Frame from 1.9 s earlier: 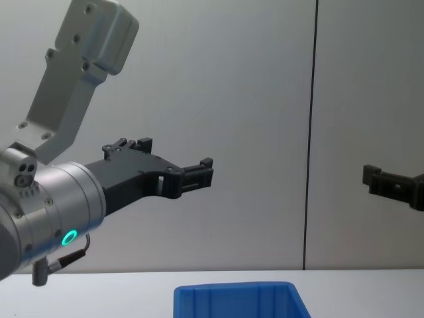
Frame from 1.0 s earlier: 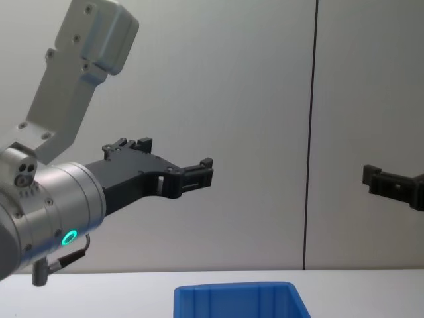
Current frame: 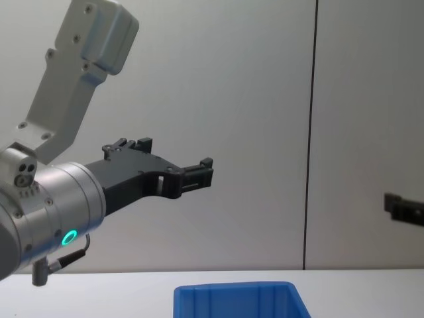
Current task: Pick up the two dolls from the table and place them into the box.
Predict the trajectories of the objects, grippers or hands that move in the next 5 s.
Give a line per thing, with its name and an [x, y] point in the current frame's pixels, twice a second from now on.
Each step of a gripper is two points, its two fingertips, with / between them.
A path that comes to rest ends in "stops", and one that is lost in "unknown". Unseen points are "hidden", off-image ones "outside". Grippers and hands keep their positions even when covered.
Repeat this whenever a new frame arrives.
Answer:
brown toy lion: hidden hidden hidden hidden hidden hidden [423, 313] [422, 291] [388, 258] [334, 241] hidden
robot's right gripper: [385, 205]/outside [415, 261]/outside outside outside outside outside outside outside [382, 270]/[399, 265] [310, 255]/[325, 248] [226, 271]/[254, 254]

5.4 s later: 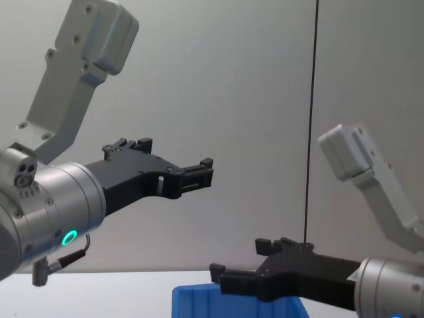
robot's left gripper: [147, 143]/[204, 162] [147, 143]/[204, 162] [147, 143]/[204, 162] [147, 143]/[204, 162] [138, 149]/[195, 167] [118, 178]/[177, 192] [104, 224]/[164, 233] [96, 273]/[156, 280] [91, 310]/[151, 317] outside outside
robot's right gripper: [214, 276]/[256, 250] [250, 251]/[295, 229] [296, 237]/[346, 219] [328, 237]/[379, 221] [337, 237]/[389, 222] [340, 237]/[392, 222] stops

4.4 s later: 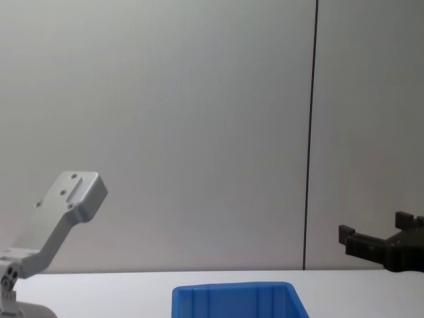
pink toy pig: hidden hidden hidden hidden hidden hidden [136, 272] [177, 222] hidden hidden hidden
robot's left gripper: outside outside outside outside outside outside [125, 258]/[144, 266] [171, 207]/[189, 215] [207, 179]/[240, 195] [195, 168]/[239, 188] [162, 162]/[206, 184]

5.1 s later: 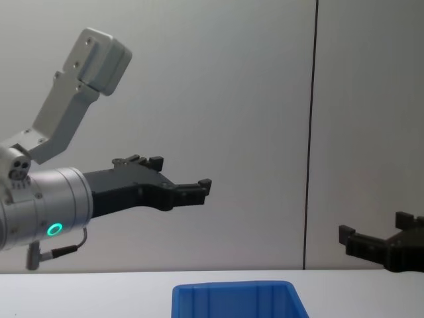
blue toy: hidden hidden hidden hidden hidden hidden hidden hidden [382, 317] [336, 277] [276, 292]
robot's left gripper: [158, 161]/[203, 184] [149, 160]/[194, 183] [146, 159]/[192, 182] stops
robot's right gripper: [341, 237]/[394, 222] [357, 246]/[410, 231] [378, 290]/outside outside outside outside outside outside outside [340, 285]/[348, 281] [275, 261]/[295, 249]

